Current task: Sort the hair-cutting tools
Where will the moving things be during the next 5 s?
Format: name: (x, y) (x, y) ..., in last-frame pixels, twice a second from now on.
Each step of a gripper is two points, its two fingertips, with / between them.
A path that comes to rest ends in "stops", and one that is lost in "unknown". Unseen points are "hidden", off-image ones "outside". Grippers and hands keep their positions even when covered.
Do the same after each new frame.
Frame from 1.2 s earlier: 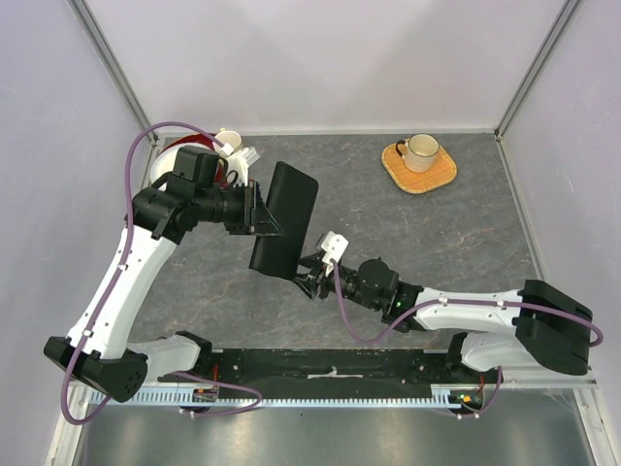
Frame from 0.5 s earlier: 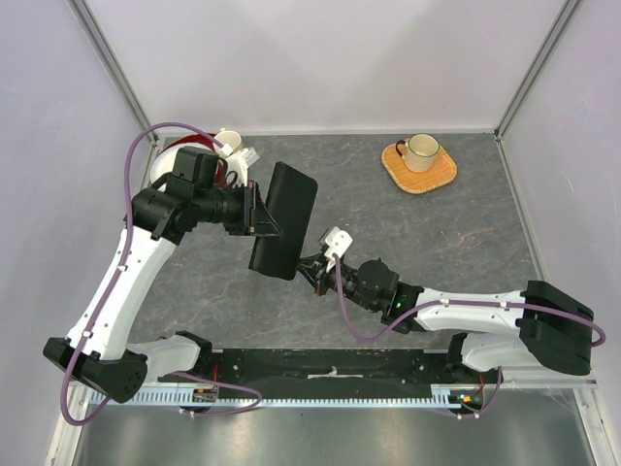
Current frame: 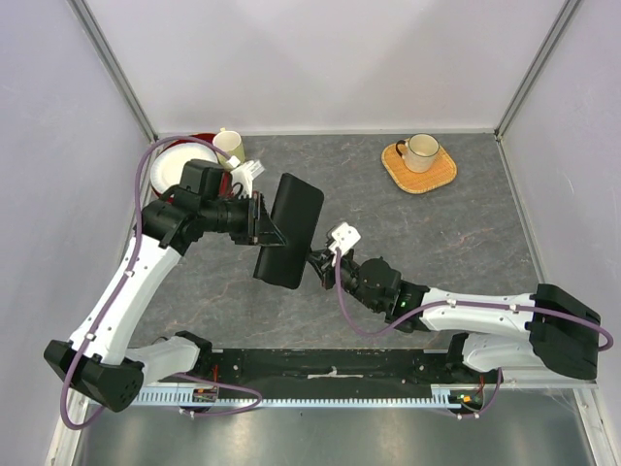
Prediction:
black zippered case: (289, 231) (291, 243) (295, 240) (300, 228) (309, 229) (322, 235) (331, 239) (333, 235) (325, 230) (314, 236) (307, 249)
robot's left gripper: (281, 240)/(285, 241) (281, 257)/(284, 257) (286, 250)/(289, 251) (292, 238)/(295, 239) (299, 242)/(302, 244) (316, 255)/(318, 257) (321, 255)/(323, 257) (326, 255)/(328, 258) (328, 235)/(335, 247) (322, 241)/(325, 245) (310, 260)/(313, 263)
robot's right gripper: (305, 252)/(305, 252) (319, 233)/(319, 233) (332, 208)/(332, 208) (340, 184)/(340, 184) (345, 177)/(345, 177) (350, 181)/(350, 181) (351, 182)/(351, 182) (351, 184)/(351, 184) (344, 180)/(344, 180) (346, 190)/(346, 190) (348, 207)/(348, 207)

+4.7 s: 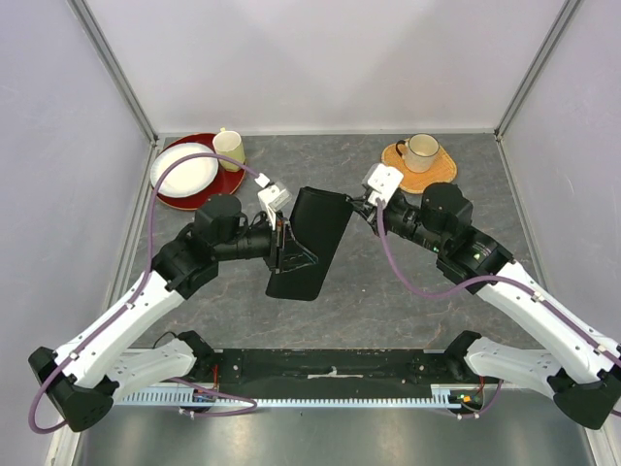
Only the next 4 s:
black zippered case: (310, 244) (304, 254) (311, 261) (308, 267) (315, 248) (320, 227) (309, 227) (303, 230) (303, 230)
robot's left gripper: (314, 253)/(317, 257) (310, 266)/(314, 269) (315, 272)/(318, 275) (313, 276)/(316, 278) (312, 260)/(317, 261) (330, 232)/(335, 231) (295, 231)/(321, 225) (260, 213)/(291, 207) (226, 227)/(258, 225)
robot's right gripper: (347, 201)/(347, 201) (350, 210)/(350, 210) (339, 210)/(339, 210) (334, 205)/(342, 189) (383, 199)/(420, 189) (380, 239)/(412, 238) (380, 243)/(411, 245) (405, 229)/(438, 236) (436, 213)/(471, 223)

